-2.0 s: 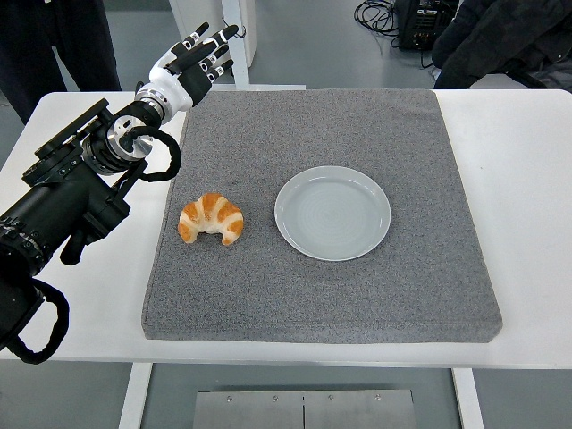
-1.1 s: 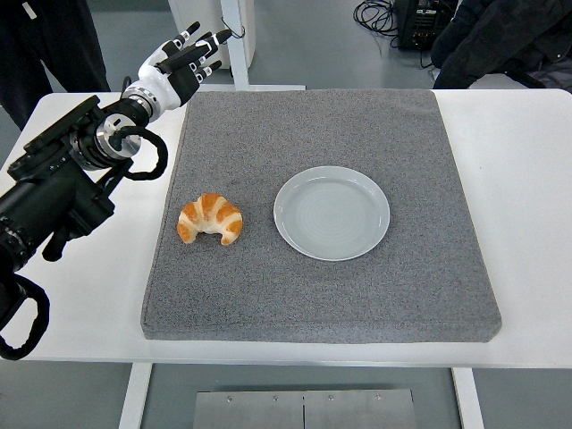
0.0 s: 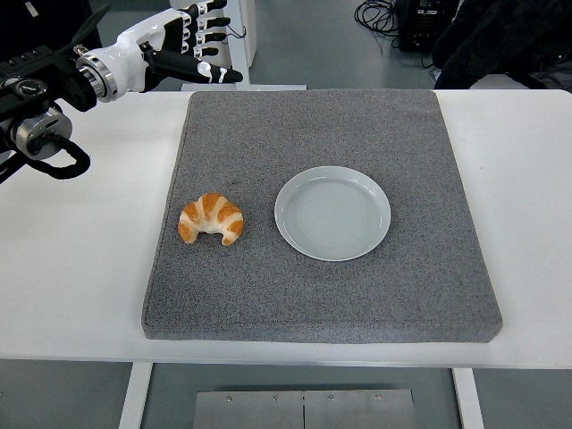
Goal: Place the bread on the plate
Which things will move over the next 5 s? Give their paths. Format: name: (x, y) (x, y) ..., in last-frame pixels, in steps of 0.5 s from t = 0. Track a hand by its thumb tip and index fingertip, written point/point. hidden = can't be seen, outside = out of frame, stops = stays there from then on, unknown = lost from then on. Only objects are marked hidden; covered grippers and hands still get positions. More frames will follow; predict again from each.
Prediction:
croissant: (211, 218) (211, 218) (211, 218) (211, 218) (211, 218) (211, 218) (211, 218) (211, 218) (213, 214) (210, 189) (202, 121)
white and black robot hand: (241, 78)/(225, 2) (206, 147)/(222, 56) (191, 194)/(227, 110) (182, 222)/(227, 147) (183, 233)/(230, 163) (202, 247)/(247, 177) (203, 235)/(241, 164) (204, 237)/(239, 175) (210, 230)/(238, 193) (210, 205)/(235, 175) (202, 140)/(227, 106)

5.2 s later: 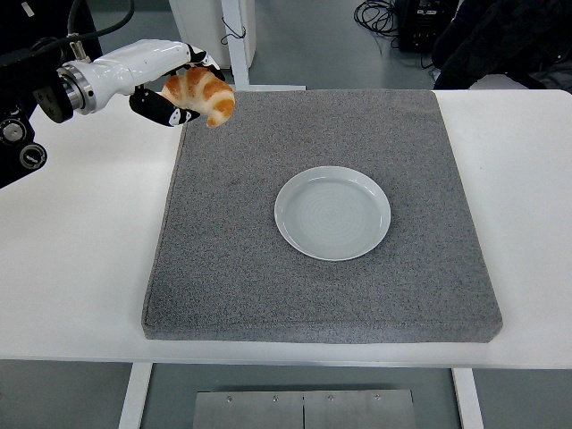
croissant: (199, 95) (209, 58) (271, 70) (341, 100) (352, 154) (345, 190) (344, 210) (339, 218) (336, 218) stops
white and black robot hand: (199, 115)/(224, 80) (210, 79)/(237, 40) (270, 89)/(299, 53) (334, 115)/(369, 85) (344, 166)/(380, 143) (337, 200)/(371, 180) (337, 218)/(369, 199) (333, 227)/(365, 208) (330, 229)/(361, 208) (318, 216)/(374, 159) (325, 157)/(361, 71)

